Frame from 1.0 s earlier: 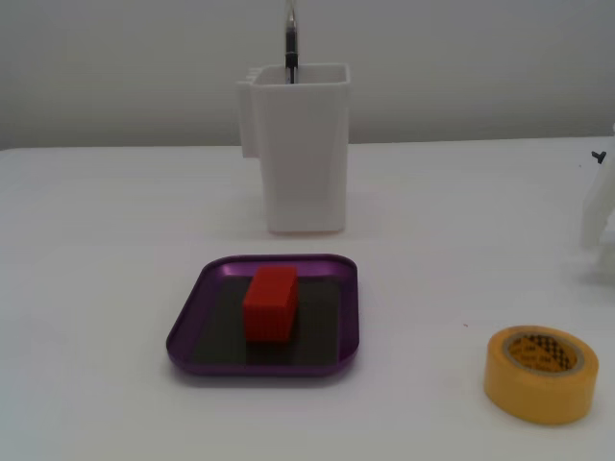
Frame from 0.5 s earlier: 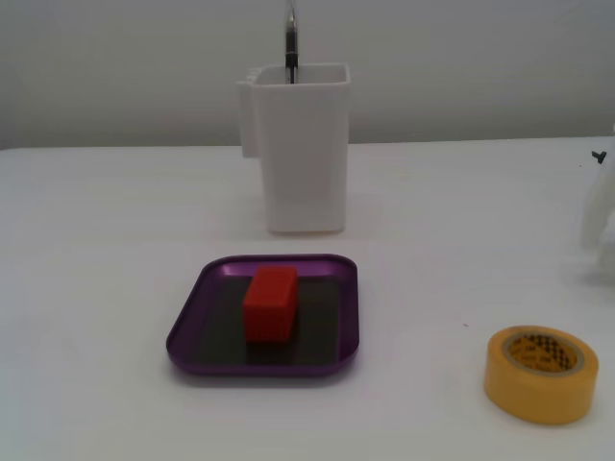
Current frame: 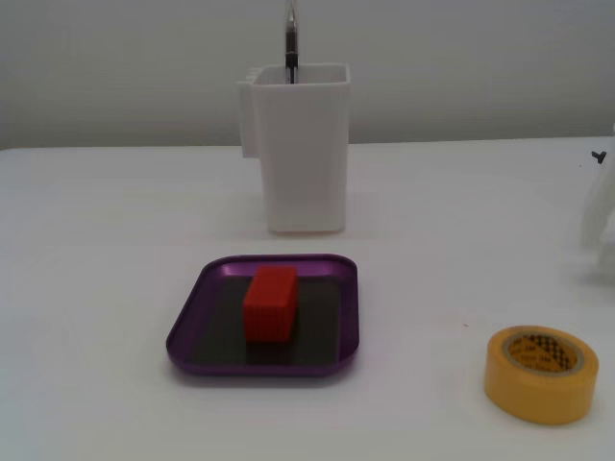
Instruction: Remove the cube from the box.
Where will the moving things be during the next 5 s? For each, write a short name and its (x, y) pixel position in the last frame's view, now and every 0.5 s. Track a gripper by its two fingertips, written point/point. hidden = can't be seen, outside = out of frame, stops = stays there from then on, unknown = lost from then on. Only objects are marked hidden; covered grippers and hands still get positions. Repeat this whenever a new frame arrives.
red block: (271, 303) (271, 303) (271, 303) (271, 303) (272, 300) (277, 285) (326, 130) (438, 114) (499, 234) (490, 266) (483, 269)
white robot gripper: (587, 247)/(603, 273) (556, 151)/(573, 175) (467, 124)/(521, 153) (338, 192)/(417, 219) (237, 273)/(313, 294) (246, 282)/(307, 297) (293, 141)/(350, 158) (401, 128)/(463, 136) (464, 245)/(525, 242) (456, 275)/(517, 278) (449, 214)/(518, 226)

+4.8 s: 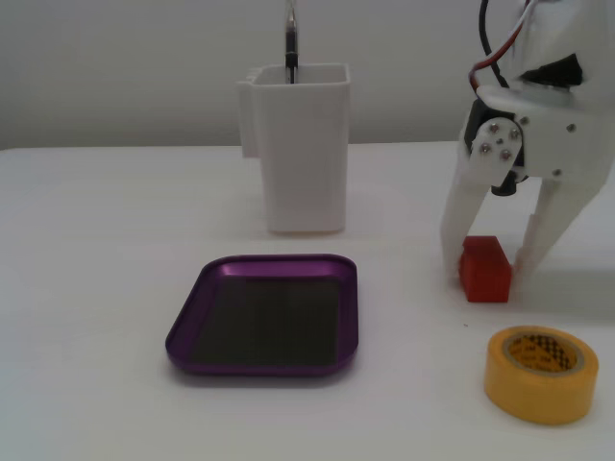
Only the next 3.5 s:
white robot gripper: (452, 278)/(513, 286) (444, 119)/(526, 136) (500, 115)/(571, 146) (543, 202)/(603, 239) (566, 243)/(606, 273) (586, 254)/(605, 278) stops

